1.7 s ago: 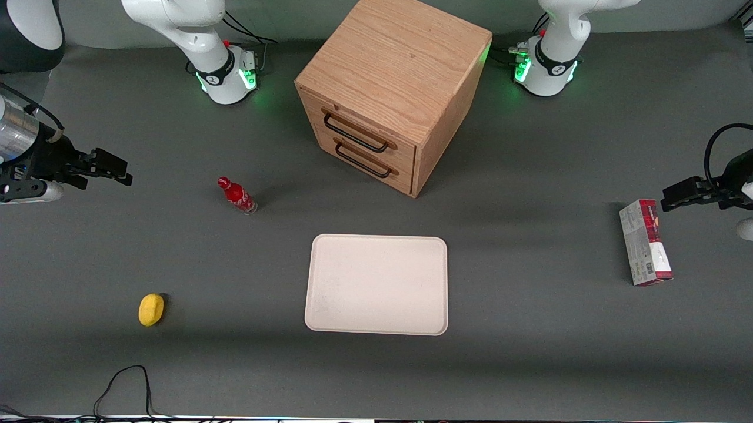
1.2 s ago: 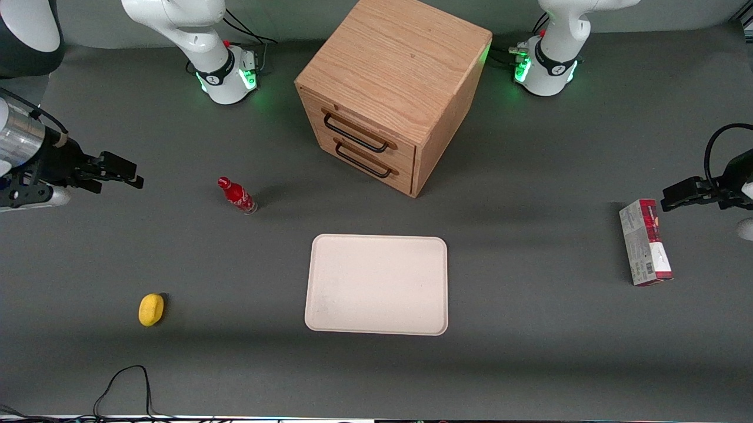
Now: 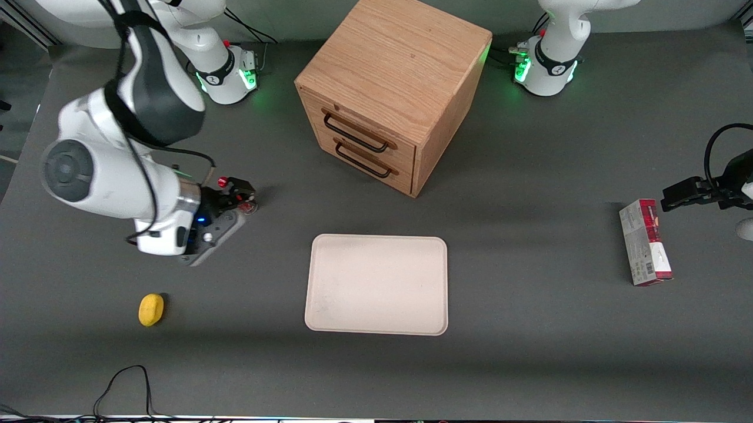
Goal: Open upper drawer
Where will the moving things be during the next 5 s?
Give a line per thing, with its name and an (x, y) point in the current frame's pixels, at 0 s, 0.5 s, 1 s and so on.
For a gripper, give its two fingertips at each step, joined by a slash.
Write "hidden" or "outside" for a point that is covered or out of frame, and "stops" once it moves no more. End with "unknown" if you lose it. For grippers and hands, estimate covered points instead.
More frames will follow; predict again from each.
wooden upper drawer with black handle: (382, 92) (382, 92) (382, 92) (382, 92) (382, 92) (382, 92) (382, 92) (382, 93) (380, 95) (378, 98) (371, 108)
gripper: (222, 231)/(253, 203) (266, 203)/(291, 172) (287, 181)/(309, 149) (311, 165)/(331, 132) (321, 159)/(341, 128) (330, 159)/(349, 129) (333, 160)/(352, 130) (331, 164)/(351, 135) (329, 170)/(349, 141) (328, 174)/(348, 144) (319, 184)/(339, 155)

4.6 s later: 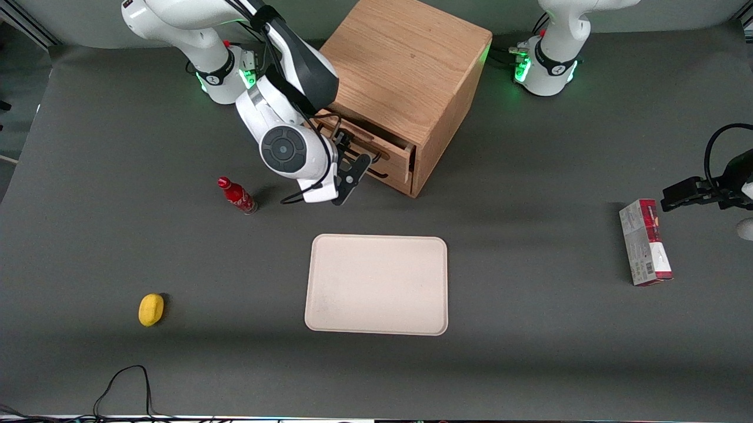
wooden upper drawer with black handle: (378, 99) (370, 109) (364, 117) (359, 126) (353, 134) (348, 141) (342, 150) (336, 159) (331, 167) (327, 171) (327, 172)
gripper: (327, 175)/(346, 146) (317, 186)/(337, 158) (307, 197)/(329, 169) (303, 207)/(326, 179) (297, 216)/(320, 188) (290, 224)/(315, 196) (285, 233)/(310, 206) (275, 243)/(301, 216) (266, 250)/(293, 223) (257, 256)/(285, 229) (247, 258)/(276, 231)

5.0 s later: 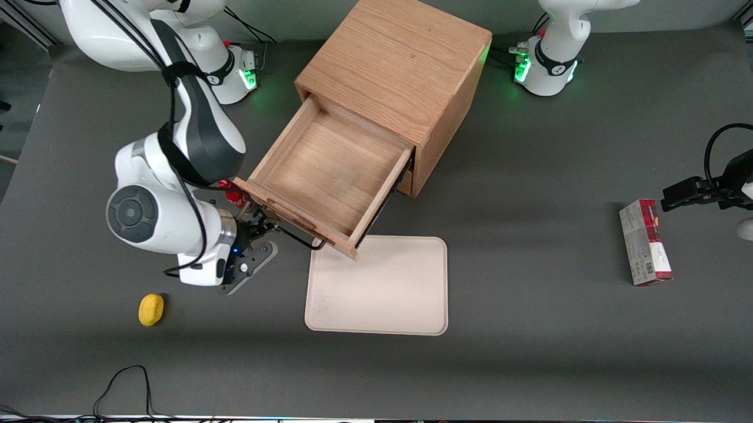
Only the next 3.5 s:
gripper: (245, 257)/(275, 231) (227, 234)/(258, 205) (171, 190)/(205, 165) (125, 182)/(163, 168) (125, 178)/(165, 169) (114, 190)/(155, 182) (110, 198)/(152, 188) (100, 192)/(140, 186)

